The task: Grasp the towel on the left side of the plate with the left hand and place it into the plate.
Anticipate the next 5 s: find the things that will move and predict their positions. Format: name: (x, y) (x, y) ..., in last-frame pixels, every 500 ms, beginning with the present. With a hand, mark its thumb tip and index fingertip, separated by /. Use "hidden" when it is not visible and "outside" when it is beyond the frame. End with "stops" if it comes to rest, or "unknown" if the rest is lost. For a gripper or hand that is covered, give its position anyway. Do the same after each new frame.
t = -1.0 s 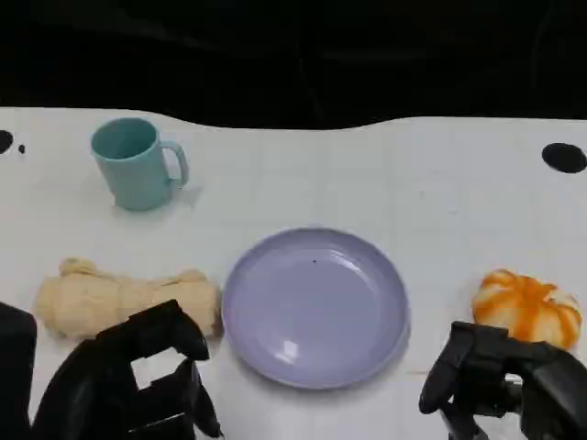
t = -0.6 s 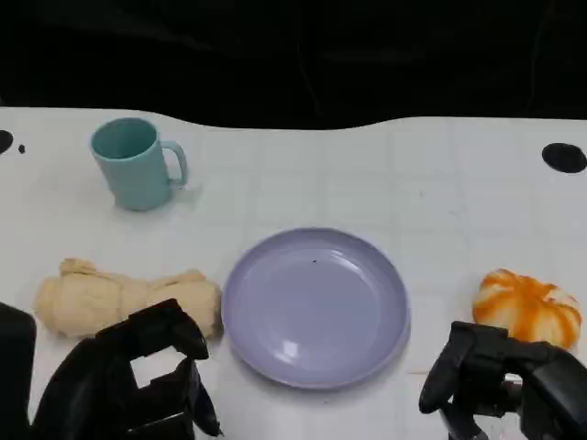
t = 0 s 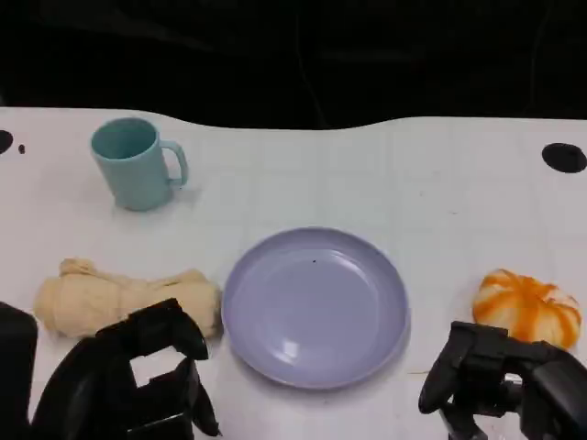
rolled beige towel: (128, 302) (128, 302) (128, 302) (128, 302) (128, 302) (128, 302) (119, 302) (120, 260) (211, 235) (283, 250) (308, 291)
left black robot hand: (216, 433)/(204, 356) (201, 350)/(201, 284) (179, 335)/(196, 258) (156, 336)/(190, 245) (144, 335)/(181, 251) (139, 333)/(170, 269) (132, 330)/(154, 279) (138, 292)/(153, 232) (224, 273)/(247, 205) (292, 290)/(317, 225) (309, 319)/(343, 256)
right black robot hand: (464, 438)/(425, 408) (455, 438)/(415, 411) stops

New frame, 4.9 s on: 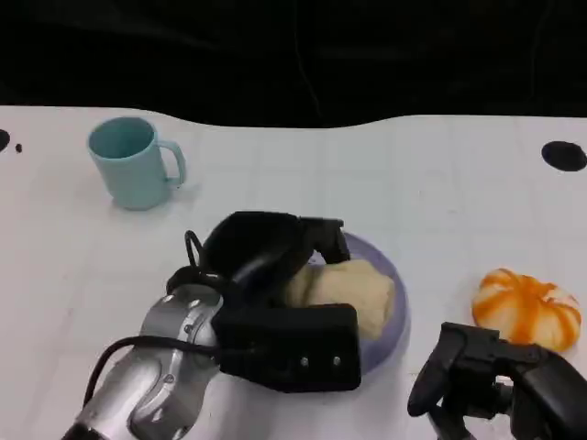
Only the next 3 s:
rolled beige towel: (305, 288) (316, 303) stops
left black robot hand: (309, 319)/(340, 265) (311, 319)/(352, 222) (290, 319)/(315, 195) (248, 312)/(277, 251) (213, 412)/(210, 339) (216, 438)/(202, 368) (224, 438)/(207, 365)
right black robot hand: (453, 438)/(414, 412) (453, 438)/(414, 412) (453, 438)/(414, 410) (451, 438)/(412, 409) (460, 438)/(419, 406) (463, 438)/(424, 410) (471, 438)/(432, 409)

